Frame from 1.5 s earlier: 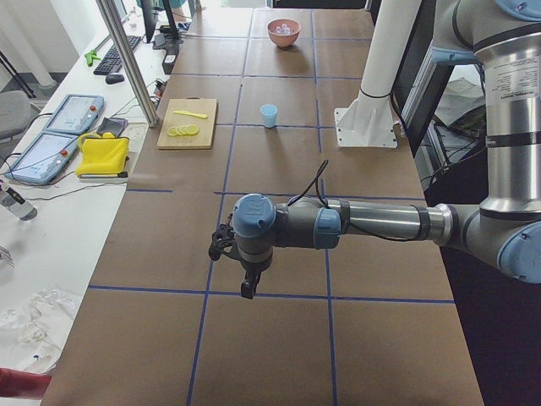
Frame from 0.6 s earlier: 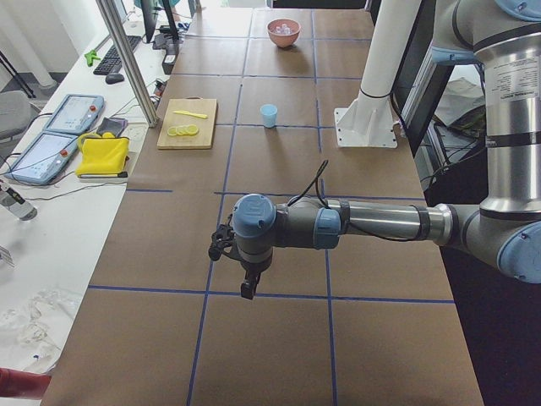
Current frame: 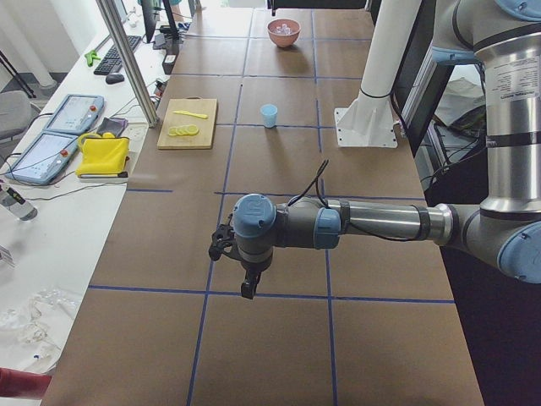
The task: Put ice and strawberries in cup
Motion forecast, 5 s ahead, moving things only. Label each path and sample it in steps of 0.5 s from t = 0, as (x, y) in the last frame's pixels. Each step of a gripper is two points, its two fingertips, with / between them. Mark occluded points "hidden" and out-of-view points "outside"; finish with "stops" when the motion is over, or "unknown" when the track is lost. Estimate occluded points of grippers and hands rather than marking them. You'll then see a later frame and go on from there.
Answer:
clear ice cube: (279, 30) (279, 30) (279, 30) (279, 30) (279, 30) (277, 29) (271, 27) (262, 31) (258, 51) (259, 78) (262, 99)
right gripper: (273, 16)/(274, 14) (276, 22)/(277, 19) (278, 28)/(281, 25) (279, 31)/(281, 28) (279, 32)/(280, 28) (276, 30)/(278, 28) (270, 28)/(272, 26) (261, 32)/(263, 30) (257, 51)/(259, 50) (258, 79)/(259, 77) (261, 100)/(263, 97)

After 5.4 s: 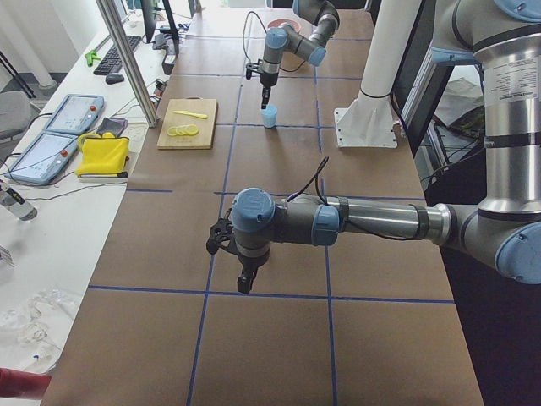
right gripper: (263, 109)/(265, 107) (266, 111)/(268, 108) (268, 105)/(269, 101) (265, 82)/(263, 76) (262, 59)/(258, 51) (268, 39)/(260, 31) (279, 21)/(268, 15) (285, 21)/(272, 16) (289, 24)/(276, 19) (293, 26)/(279, 22) (293, 29)/(279, 25)

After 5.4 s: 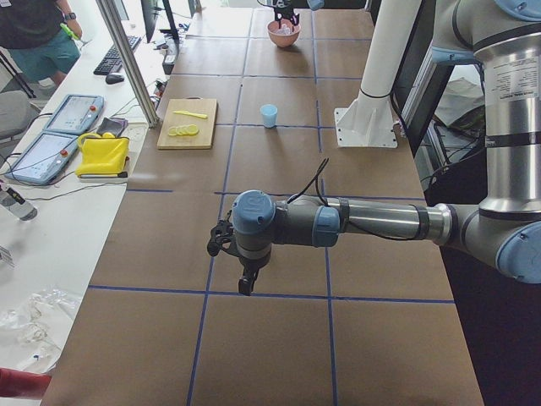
clear ice cube: (287, 30) (287, 30) (287, 30) (286, 30) (286, 30) (281, 32) (275, 35) (271, 43) (273, 64) (275, 85) hidden
right gripper: (293, 31)/(280, 28) (293, 31)/(280, 29) (292, 32)/(282, 29) (290, 32)/(283, 29) (289, 31)/(283, 29) (282, 33)/(279, 31) (275, 35)/(274, 33) (271, 44)/(271, 41) (273, 65)/(273, 62) (275, 86)/(275, 83) (275, 99)/(275, 96)

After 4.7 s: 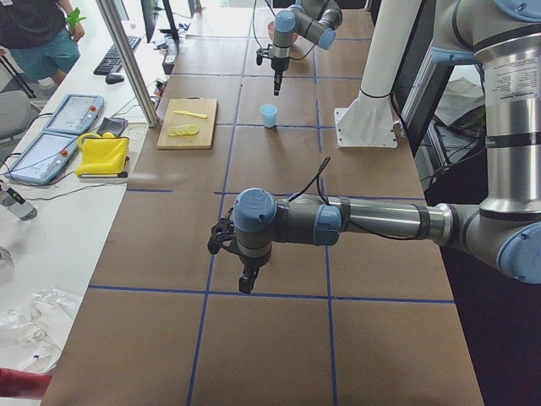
right gripper: (276, 96)/(276, 93) (274, 101)/(274, 98) (271, 107)/(272, 104) (269, 112)/(270, 109) (265, 96)/(267, 92) (270, 72)/(269, 66) (276, 46)/(271, 38) (282, 29)/(275, 20) (288, 28)/(280, 21) stops

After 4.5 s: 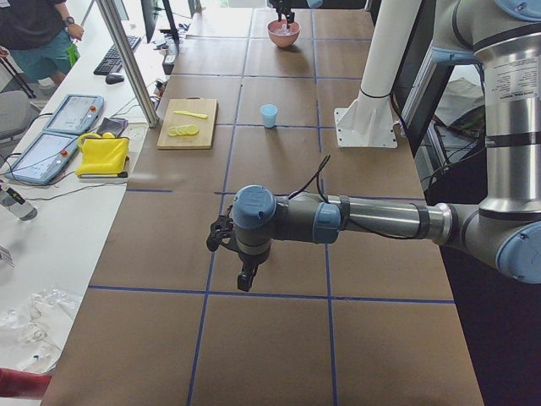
clear ice cube: (284, 27) (284, 27) (284, 26) (275, 18) (261, 30) (259, 56) (259, 83) (263, 92) (266, 101) (268, 107) hidden
right gripper: (288, 29)/(280, 22) (287, 28)/(282, 23) (286, 27)/(283, 23) (275, 18)/(274, 16) (261, 31)/(261, 28) (259, 57)/(259, 54) (259, 83)/(259, 80) (263, 92)/(263, 89) (266, 101)/(266, 98) (264, 103)/(264, 100) (253, 92)/(253, 87)

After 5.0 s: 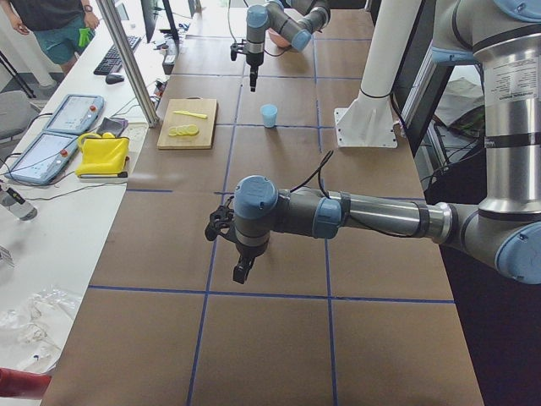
left gripper: (238, 282)/(242, 270) (234, 274)/(238, 263) (229, 267)/(233, 257) (224, 260)/(229, 250) (236, 249)/(240, 240) (249, 238)/(252, 229) (256, 239)/(259, 230) (261, 244)/(263, 235) (262, 244)/(265, 235) (263, 242)/(265, 234) (263, 240)/(265, 233)

